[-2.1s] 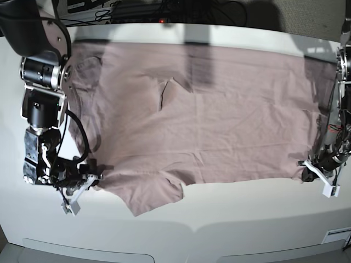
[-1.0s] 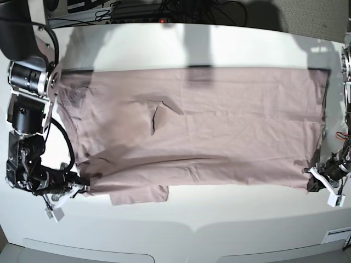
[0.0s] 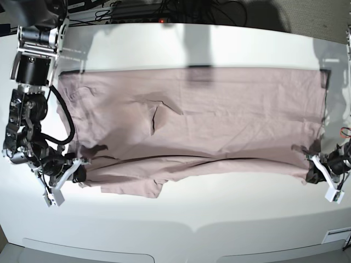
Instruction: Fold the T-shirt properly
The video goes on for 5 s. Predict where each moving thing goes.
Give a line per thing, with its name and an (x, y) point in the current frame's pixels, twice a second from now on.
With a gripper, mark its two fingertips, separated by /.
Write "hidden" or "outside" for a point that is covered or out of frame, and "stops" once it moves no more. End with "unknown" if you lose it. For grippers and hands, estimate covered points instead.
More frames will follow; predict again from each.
dusty pink T-shirt: (186, 126) (185, 122) (184, 117) (184, 114) (183, 112) (182, 107) (183, 104) (184, 102) (185, 101) (186, 98) (186, 98)
robot's left gripper: (308, 180)/(308, 180) (307, 173)/(307, 173) (321, 159)/(321, 159) (316, 152)/(315, 152) (314, 143)/(314, 142) (314, 144)/(313, 144) (313, 120)/(313, 120) (314, 107)/(314, 107) (319, 105)/(319, 105) (316, 102)/(316, 102) (324, 99)/(318, 95)
robot's right gripper: (86, 181)/(86, 182) (87, 173)/(87, 174) (82, 173)/(81, 174) (81, 151)/(81, 152) (85, 143)/(84, 143) (66, 145)/(65, 145) (63, 135)/(62, 135) (68, 108)/(67, 109) (68, 94)/(67, 94) (75, 82)/(74, 82) (82, 80)/(71, 87)

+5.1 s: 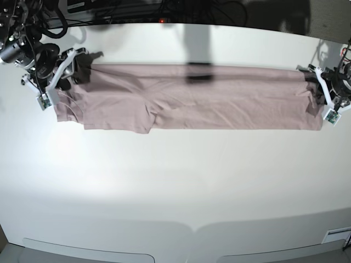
dusty pink T-shirt: (186, 98) (186, 98) (186, 101) (187, 111) (188, 117) (189, 118) (189, 118) (190, 121) (192, 127) stops
robot's left gripper: (324, 103)/(317, 98) (295, 119)/(287, 117) (289, 98)/(282, 97) (289, 115)/(283, 115) (289, 125)/(283, 125) (291, 126)/(285, 125) (292, 129)/(285, 128) (283, 119)/(278, 119) (286, 123)/(280, 122) (297, 129)/(291, 128) (334, 154)/(324, 152)
robot's right gripper: (87, 85)/(76, 92) (108, 113)/(96, 118) (115, 103)/(105, 105) (115, 123)/(106, 124) (116, 142)/(107, 142) (106, 161)/(96, 161) (109, 141)/(98, 144) (130, 114)/(119, 119) (134, 128)/(124, 131) (131, 133)/(121, 137) (134, 163)/(122, 169)

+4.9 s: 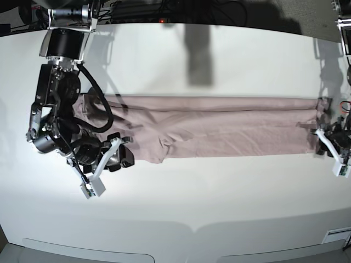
dusty pink T-shirt: (194, 128) (194, 128) (194, 128) (194, 128) (194, 128) (194, 128) (194, 128) (193, 127) (188, 127) (178, 129) (165, 130)
robot's left gripper: (326, 154)/(316, 151) (340, 155)/(328, 152) (350, 160)/(330, 154) (347, 150)/(328, 148) (334, 128)/(318, 129) (332, 126)/(317, 126) (310, 126)/(296, 128) (310, 124)/(298, 126) (297, 126)/(296, 126) (273, 139)/(272, 139) (241, 148)/(240, 148)
robot's right gripper: (132, 164)/(121, 170) (135, 163)/(124, 169) (135, 163)/(124, 169) (141, 164)/(130, 170) (141, 162)/(130, 168) (141, 162)/(130, 168) (140, 161)/(130, 167) (140, 161)/(129, 167) (140, 162)/(129, 168) (137, 177)/(125, 183) (134, 180)/(123, 186)

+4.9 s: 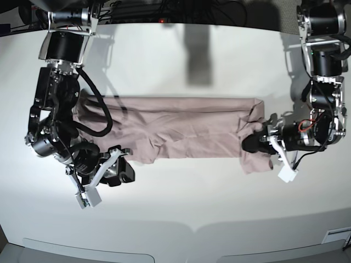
dusty pink T-shirt: (166, 130) (160, 129) (157, 129) (157, 129) (157, 129) (157, 129) (157, 129) (158, 129) (160, 129) (176, 131) (200, 134)
robot's left gripper: (248, 146)/(247, 146) (220, 141)/(219, 141) (208, 149)/(198, 149) (233, 164)/(222, 162) (255, 192)/(239, 187) (217, 220)/(198, 204) (210, 217)/(192, 200) (212, 215)/(193, 199) (216, 212)/(198, 198) (241, 158)/(225, 146) (250, 131)/(233, 120)
robot's right gripper: (134, 180)/(123, 186) (134, 179)/(123, 185) (134, 179)/(123, 184) (128, 176)/(117, 182) (60, 160)/(49, 161) (71, 133)/(54, 133) (65, 127)/(51, 123) (90, 128)/(77, 126) (88, 124)/(87, 124) (98, 146)/(97, 146) (115, 156)/(114, 156)

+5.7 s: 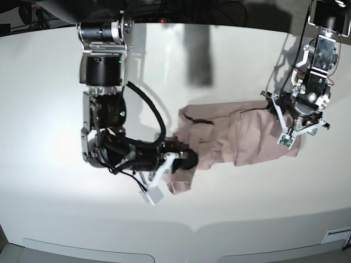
dusty pink T-shirt: (233, 138) (239, 140) (243, 141) (246, 140) (247, 139) (247, 137) (249, 133) (249, 132) (250, 131) (249, 132) (248, 134)
robot's left gripper: (297, 128)/(280, 119) (279, 127)/(262, 119) (277, 127)/(260, 119) (274, 126)/(257, 118) (305, 157)/(286, 147) (326, 169)/(307, 161) (326, 172)/(307, 163) (338, 177)/(319, 168) outside/(333, 185) (280, 155)/(259, 150) (273, 125)/(252, 120)
robot's right gripper: (191, 166)/(190, 166) (217, 182)/(216, 182) (243, 177)/(242, 178) (266, 162)/(265, 163) (263, 155)/(262, 156) (265, 144)/(264, 145) (283, 133)/(283, 134) (298, 114)/(293, 125) (291, 147)/(283, 155) (263, 173)/(254, 181) (246, 144)/(238, 150)

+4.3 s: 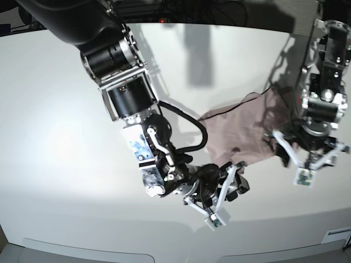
dusty pink T-shirt: (250, 131) (248, 132) (247, 136) (247, 138) (249, 139) (251, 137) (250, 139) (248, 141) (245, 143) (245, 141) (247, 139)
robot's left gripper: (312, 172)/(290, 167) (276, 128)/(255, 124) (267, 112)/(248, 108) (259, 114)/(241, 110) (270, 116)/(253, 111) (276, 122)/(259, 116) (282, 138)/(265, 132) (287, 152)/(271, 147) (288, 152)/(272, 146) (288, 151)/(272, 146) (286, 156)/(269, 150)
robot's right gripper: (266, 184)/(257, 192) (244, 143)/(236, 150) (253, 165)/(244, 171) (244, 161)/(236, 169) (233, 140)/(225, 146) (229, 123)/(221, 129) (234, 111)/(227, 118) (248, 110)/(242, 117) (225, 173)/(216, 181) (234, 132)/(226, 138) (249, 128)/(242, 134)

